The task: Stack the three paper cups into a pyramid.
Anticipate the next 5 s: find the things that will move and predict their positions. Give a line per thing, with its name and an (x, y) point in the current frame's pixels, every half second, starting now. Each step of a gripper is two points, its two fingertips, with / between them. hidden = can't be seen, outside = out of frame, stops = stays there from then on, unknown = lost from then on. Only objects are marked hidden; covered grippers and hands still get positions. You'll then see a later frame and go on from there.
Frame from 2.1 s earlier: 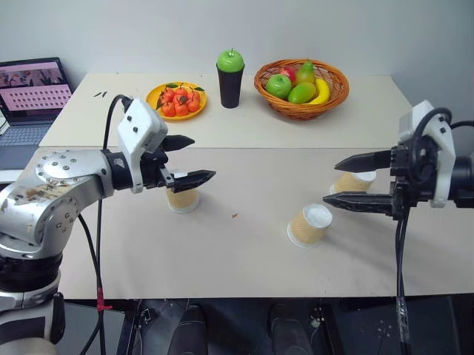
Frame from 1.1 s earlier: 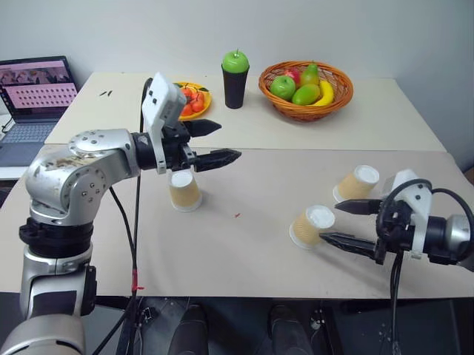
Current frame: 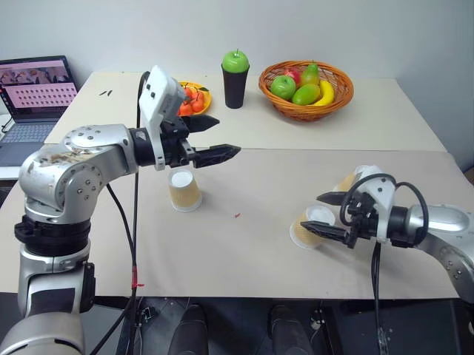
brown paper cup: (312, 227) (309, 222) (287, 211) (245, 196) (238, 197) stops
brown paper cup: (355, 186) (354, 185) (352, 185) (350, 184) (350, 184) (352, 185) (352, 184) (346, 183) (346, 183) (343, 182) (316, 185)
left gripper: (220, 121)/(241, 149) (210, 131)/(228, 161) (193, 141)/(212, 172) (175, 144)/(197, 174) (175, 144)/(199, 175) (186, 141)/(209, 172) (199, 137)/(219, 168) (203, 136)/(222, 166) (198, 135)/(218, 165) (194, 135)/(215, 166) (193, 136)/(214, 166)
right gripper: (316, 198)/(300, 223) (313, 198)/(299, 220) (290, 189)/(278, 209) (244, 174)/(235, 197) (236, 176)/(224, 203) (294, 143)/(276, 167) (386, 149)/(360, 164) (387, 173)/(363, 186) (362, 168)/(341, 181) (349, 160)/(332, 173) (319, 162)/(306, 178)

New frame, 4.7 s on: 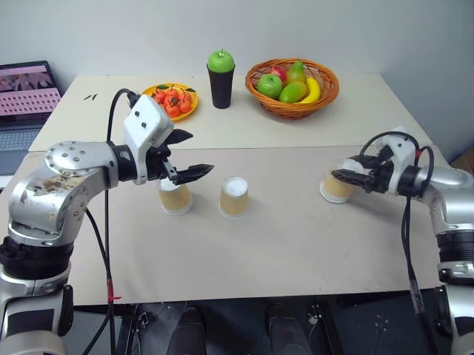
brown paper cup: (341, 181) (300, 188) (272, 197) (263, 201) stops
brown paper cup: (176, 194) (178, 193) (179, 192) (179, 192) (179, 192) (179, 192) (179, 192) (181, 191) (183, 188) stops
left gripper: (193, 135)/(214, 166) (193, 136)/(214, 166) (194, 135)/(215, 166) (197, 134)/(219, 164) (200, 133)/(221, 164) (177, 130)/(203, 158) (132, 157)/(166, 175) (128, 185)/(163, 196) (151, 184)/(181, 195) (165, 170)/(194, 182) (175, 163)/(199, 174)
right gripper: (346, 159)/(331, 172) (300, 164)/(289, 181) (271, 173)/(262, 191) (261, 177)/(253, 195) (256, 170)/(246, 192) (277, 129)/(271, 160) (305, 140)/(299, 170) (321, 151)/(314, 178) (330, 148)/(321, 177) stops

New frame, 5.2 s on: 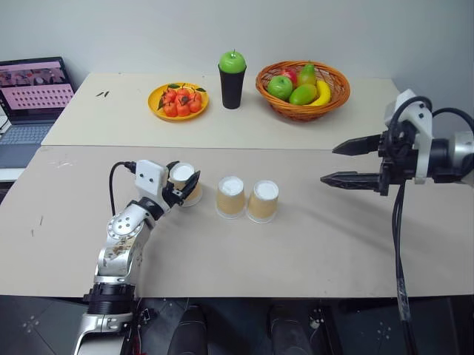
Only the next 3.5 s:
brown paper cup: (185, 185) (185, 162) (238, 128) (250, 157) (254, 171) stops
left gripper: (179, 161)/(200, 171) (178, 136)/(201, 146) (241, 95)/(261, 118) (261, 126)/(275, 149) (267, 142)/(278, 165) (266, 144)/(281, 175) (269, 110)/(290, 144) (264, 48)/(293, 82)
right gripper: (332, 151)/(320, 178) (335, 149)/(324, 177) (330, 173)/(316, 200) (334, 176)/(318, 201) (333, 173)/(315, 199) (336, 170)/(318, 196) stops

